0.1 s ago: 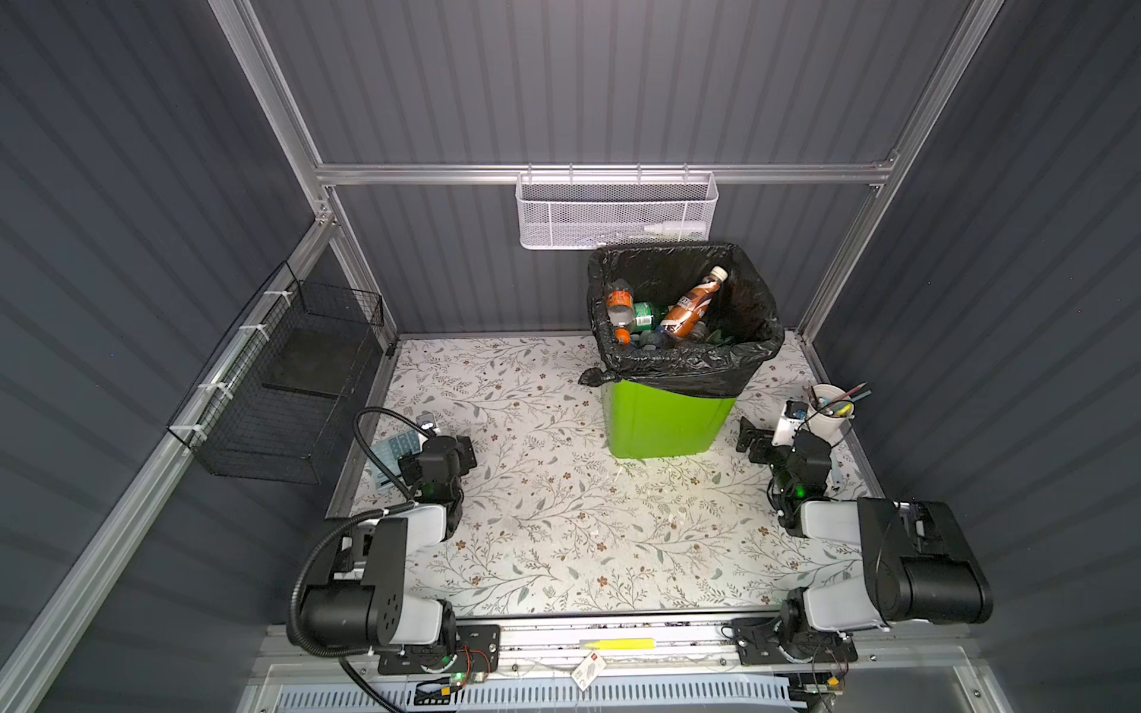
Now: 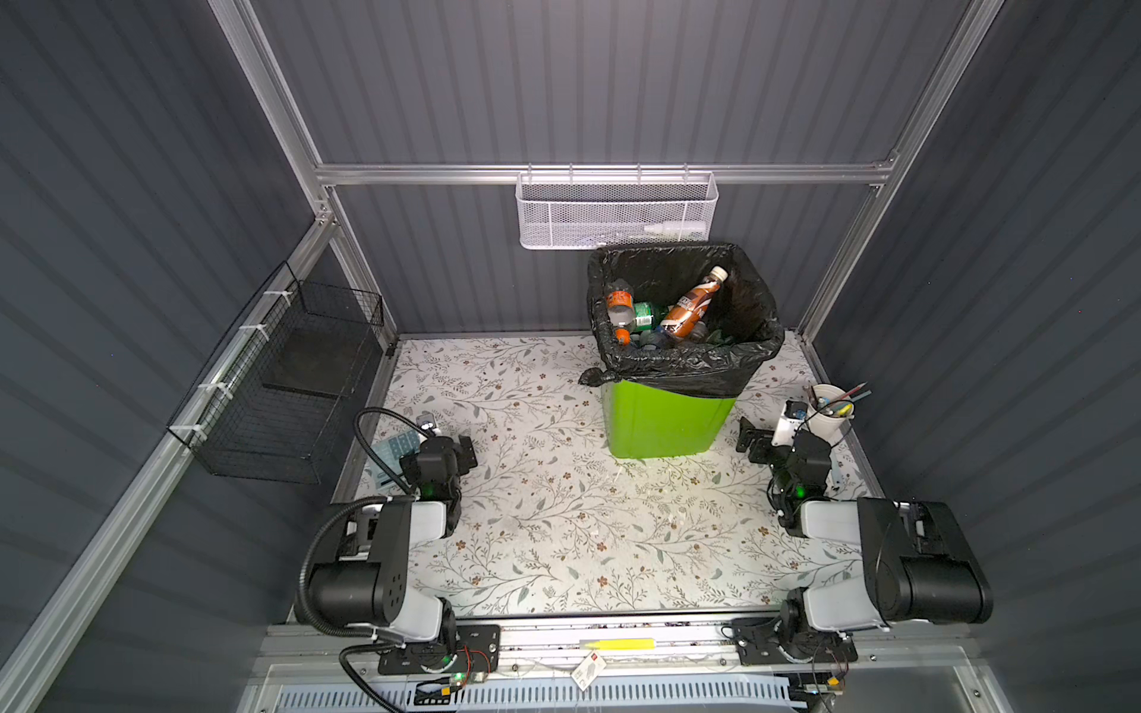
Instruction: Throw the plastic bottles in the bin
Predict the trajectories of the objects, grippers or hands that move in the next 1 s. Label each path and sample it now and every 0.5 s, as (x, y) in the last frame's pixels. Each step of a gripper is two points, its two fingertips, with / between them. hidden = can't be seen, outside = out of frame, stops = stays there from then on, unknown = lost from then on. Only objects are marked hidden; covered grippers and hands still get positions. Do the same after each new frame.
robot's left gripper: (415, 451)/(459, 438) (436, 435)/(477, 429) (437, 435)/(478, 429)

